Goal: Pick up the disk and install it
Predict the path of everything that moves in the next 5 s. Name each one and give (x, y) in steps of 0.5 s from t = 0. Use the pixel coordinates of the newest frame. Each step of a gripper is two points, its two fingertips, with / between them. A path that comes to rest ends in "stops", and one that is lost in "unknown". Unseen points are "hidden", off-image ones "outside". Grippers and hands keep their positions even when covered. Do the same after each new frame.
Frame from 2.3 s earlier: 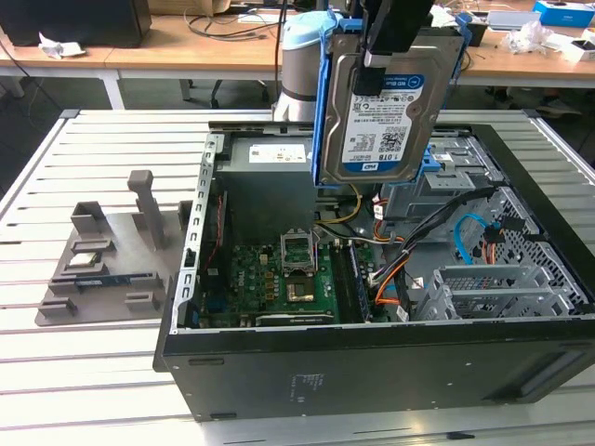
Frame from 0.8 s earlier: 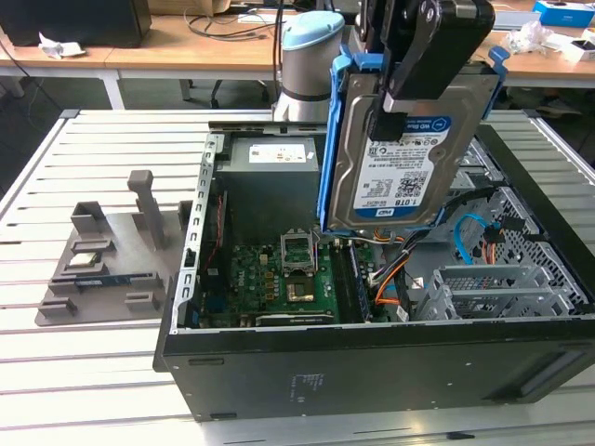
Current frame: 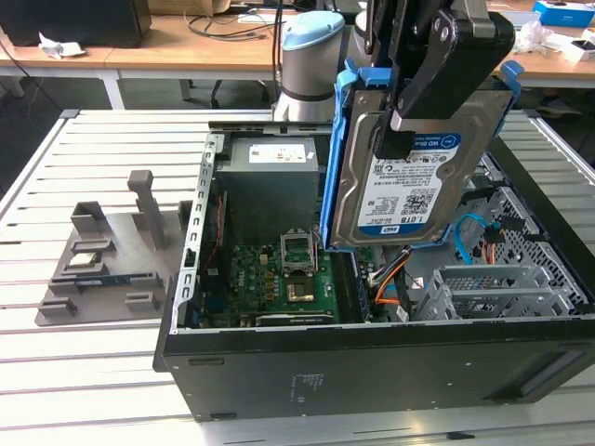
hard disk in blue caddy: (410, 162) (412, 164) (414, 165) (417, 165) (427, 164) (456, 164) (474, 164) (494, 164) (515, 164) (532, 164) (551, 164)
black robot gripper: (392, 157)/(390, 146) (393, 159)/(391, 148) (394, 161)/(391, 150) (398, 161)/(395, 150) (407, 161)/(404, 150) (441, 161)/(436, 150) (460, 161)/(455, 150) (482, 161)/(476, 150) (506, 161)/(499, 150) (523, 161)/(517, 150) (544, 161)/(536, 150)

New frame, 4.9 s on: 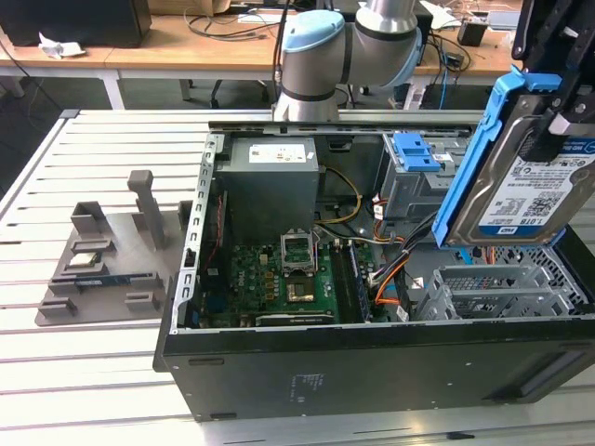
hard disk in blue caddy: (546, 164) (564, 164) (576, 166) (574, 173) (572, 180) (570, 186) (568, 192) (564, 196) (561, 200) (557, 204) (551, 209)
black robot gripper: (538, 161)/(531, 150) (559, 161)/(551, 150) (573, 163)/(565, 152) (571, 170)/(563, 159) (569, 177)/(561, 166) (567, 184)/(559, 173) (564, 190)/(557, 179) (560, 194)/(553, 183) (557, 199)/(550, 187) (554, 203)/(547, 192) (547, 209)/(541, 198)

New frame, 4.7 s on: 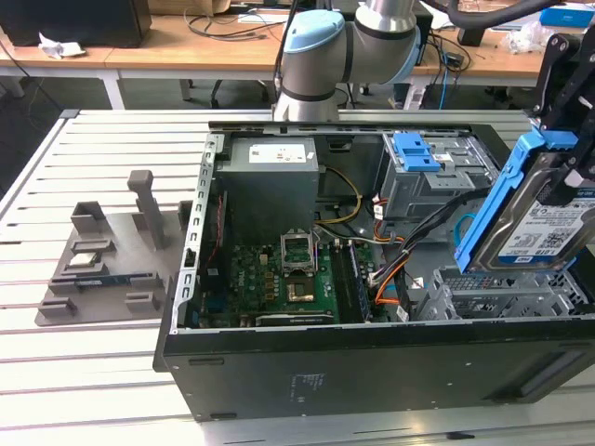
hard disk in blue caddy: (556, 205) (548, 212) (540, 218) (535, 223) (531, 227) (528, 231) (527, 234) (525, 236) (523, 238) (521, 241) (520, 242)
black robot gripper: (552, 204)/(546, 193) (544, 211)/(538, 201) (536, 218)/(529, 208) (531, 224)/(524, 213) (527, 228)/(521, 218) (523, 232)/(518, 222) (521, 235)/(515, 224) (519, 237)/(513, 227) (517, 240)/(512, 230) (515, 243)/(510, 233) (514, 245)/(509, 234)

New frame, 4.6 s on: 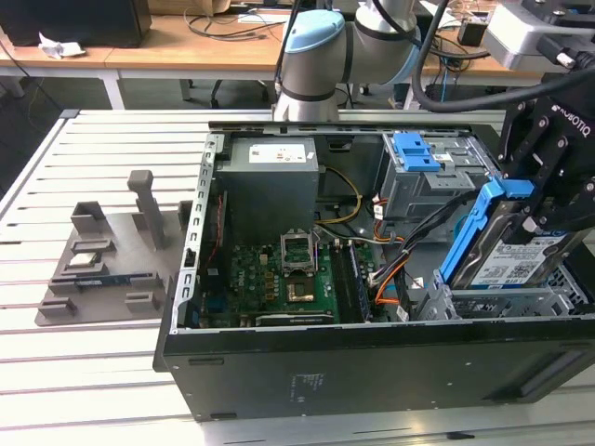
hard disk in blue caddy: (521, 242) (520, 243) (519, 243) (501, 269) (487, 289) (483, 295) stops
black robot gripper: (515, 243)/(509, 233) (514, 245)/(509, 235) (513, 246)/(508, 236) (514, 247)/(499, 225) (510, 245)/(493, 224) (503, 239)/(494, 234) (500, 238)/(495, 236) (500, 238)/(495, 236) (509, 237)/(504, 234) (513, 239)/(508, 235) (522, 239)/(516, 235)

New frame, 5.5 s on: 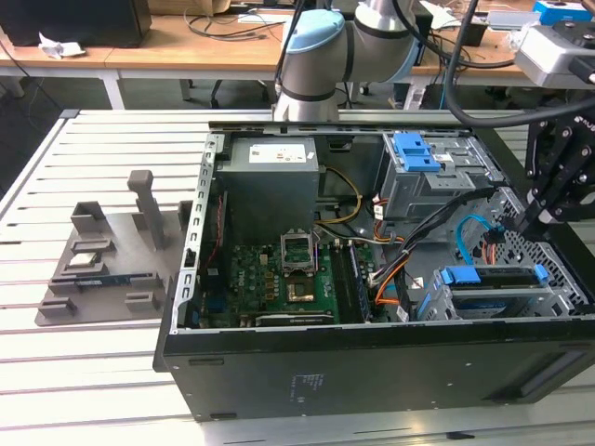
black robot gripper: (529, 239)/(522, 234) (530, 239)/(523, 234) (532, 240)/(521, 229) (535, 242)/(516, 221) (526, 237)/(509, 215) (517, 232)/(503, 209) (514, 231)/(500, 209) (513, 231)/(500, 215) (509, 230)/(503, 223) stops

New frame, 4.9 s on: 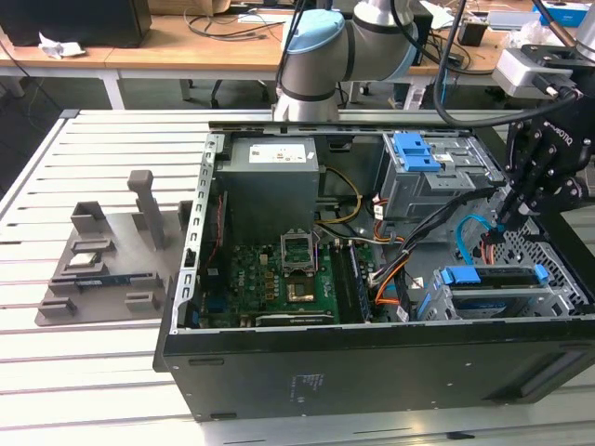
power cable with black connectors: (494, 238) (494, 238) (494, 238) (493, 238) (492, 238) (491, 238) (491, 240) (492, 242) (495, 248) (495, 251) (495, 253)
black robot gripper: (510, 230)/(503, 221) (511, 230)/(504, 221) (511, 230)/(504, 221) (510, 231)/(503, 222) (509, 232)/(502, 223) (508, 234)/(501, 224) (509, 239)/(501, 230) (511, 248)/(503, 238) (514, 263)/(507, 255) (514, 271)/(507, 262) (513, 273)/(507, 265)

